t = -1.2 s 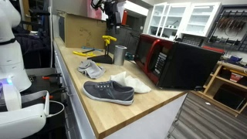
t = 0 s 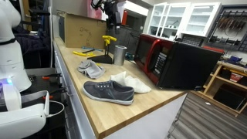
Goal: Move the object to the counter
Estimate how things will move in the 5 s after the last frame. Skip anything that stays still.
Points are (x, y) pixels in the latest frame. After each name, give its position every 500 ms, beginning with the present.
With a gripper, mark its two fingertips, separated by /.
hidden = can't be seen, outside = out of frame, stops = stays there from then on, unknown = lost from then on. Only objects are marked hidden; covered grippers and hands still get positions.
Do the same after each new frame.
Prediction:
large yellow T-handle hex key: (109, 43) (109, 43) (109, 43) (109, 43) (109, 43) (109, 43) (109, 43) (109, 42) (108, 36) (110, 29) (109, 23)
gripper: (118, 34)/(112, 36) (118, 34)/(111, 35) (113, 36)/(109, 36) (112, 34)/(112, 32) (110, 37)/(111, 34) (111, 37)/(113, 35) (110, 40)/(111, 39) (110, 38)/(110, 38) (109, 33)/(110, 32) (110, 23)/(110, 23) (110, 16)/(110, 17)

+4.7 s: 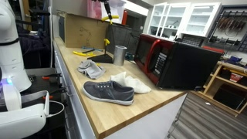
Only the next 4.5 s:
large yellow T-handle hex key: (111, 24) (107, 24) (98, 39) (99, 49) (97, 55) (95, 61) (96, 66) (98, 69) stops
gripper: (111, 19)/(111, 19) (107, 18)/(106, 19) (98, 34)/(97, 36) (100, 43)/(98, 45) (100, 49)/(98, 51) (94, 54)/(92, 56) (96, 49)/(89, 54) (96, 34)/(89, 37) (99, 29)/(94, 29) (102, 25)/(99, 24)

